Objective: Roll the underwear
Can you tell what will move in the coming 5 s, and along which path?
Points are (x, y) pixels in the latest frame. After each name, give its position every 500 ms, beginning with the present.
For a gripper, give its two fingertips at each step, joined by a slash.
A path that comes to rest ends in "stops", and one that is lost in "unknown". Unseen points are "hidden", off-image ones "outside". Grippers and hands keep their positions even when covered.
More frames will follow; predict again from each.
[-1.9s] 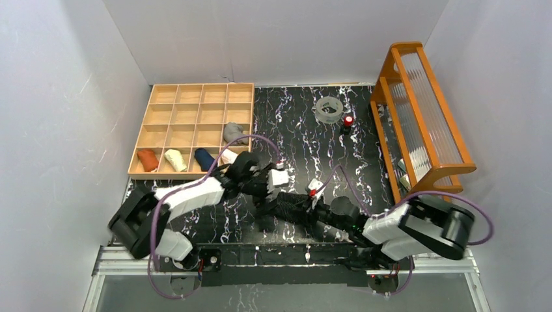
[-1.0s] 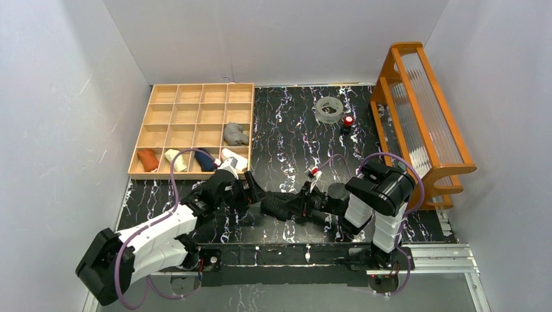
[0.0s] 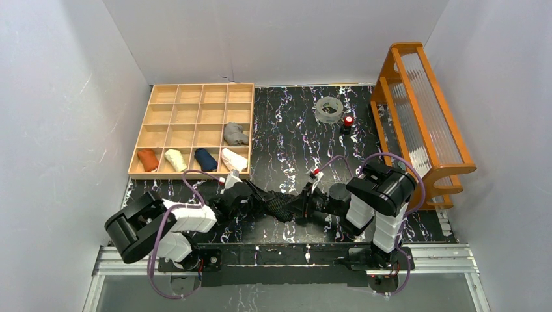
black striped underwear: (279, 206) (276, 206) (265, 203) (265, 202) (265, 202) (266, 204) (267, 207) (269, 205) stops
robot's left gripper: (269, 200)/(273, 196) (263, 199)/(265, 197) (252, 197)/(254, 195) (250, 194)/(252, 192) (250, 194)/(253, 193) (243, 196)/(254, 189) (246, 199)/(260, 190) (250, 202)/(264, 194) (260, 198)/(266, 193) stops
robot's right gripper: (283, 207)/(285, 205) (285, 209)/(291, 198) (280, 177)/(296, 168) (269, 219)/(271, 199) (263, 210)/(264, 196) (262, 205)/(263, 202) (264, 206)/(266, 204) (269, 203)/(270, 202) (269, 202)/(274, 200) (273, 204)/(283, 192) (265, 207)/(273, 192)

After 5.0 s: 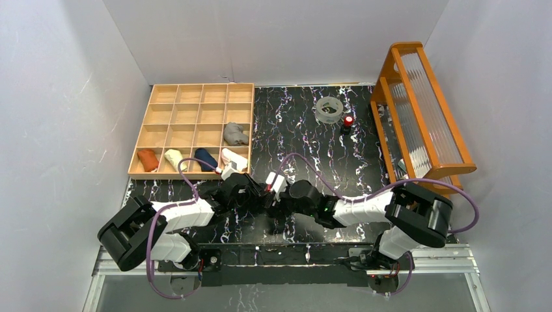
black striped underwear: (268, 201) (268, 201) (271, 201) (274, 202) (275, 201) (268, 190) (249, 165) (230, 139) (215, 131) (206, 126) (207, 134)
robot's left gripper: (261, 196)/(267, 192) (257, 197)/(266, 190) (259, 199)/(268, 188) (267, 203)/(276, 191) (272, 199)/(281, 189) (275, 196)/(281, 191) (271, 195)/(278, 191) (265, 169)/(272, 166) (221, 128)/(226, 123) (208, 130)/(212, 124) (205, 125)/(207, 119)
robot's right gripper: (266, 209)/(274, 193) (269, 200)/(271, 198) (272, 200)/(274, 198) (275, 202)/(277, 200) (277, 202)/(279, 199) (278, 201)/(282, 198) (281, 223)/(290, 208) (289, 216)/(302, 203) (285, 215)/(297, 202) stops

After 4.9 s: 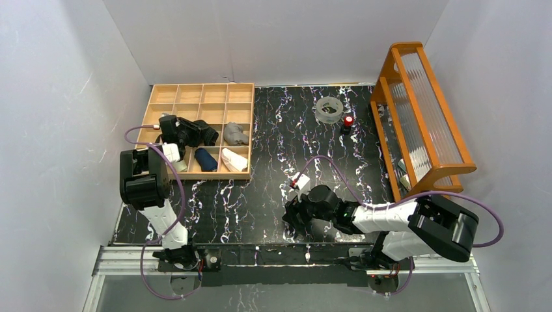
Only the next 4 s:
robot's left gripper: (205, 133)/(208, 127) (209, 136)/(213, 129) (208, 139)/(213, 133) (205, 142)/(216, 129) (200, 143)/(214, 127) (200, 125)/(209, 117) (201, 131)/(209, 125) (205, 116)/(228, 107) (201, 134)/(227, 127)
robot's right gripper: (283, 217)/(294, 204) (282, 216)/(293, 204) (282, 216)/(293, 204) (282, 216)/(294, 203) (282, 215)/(293, 203) (281, 215)/(292, 202) (280, 214)/(292, 202) (286, 198)/(302, 188) (315, 110)/(335, 111)

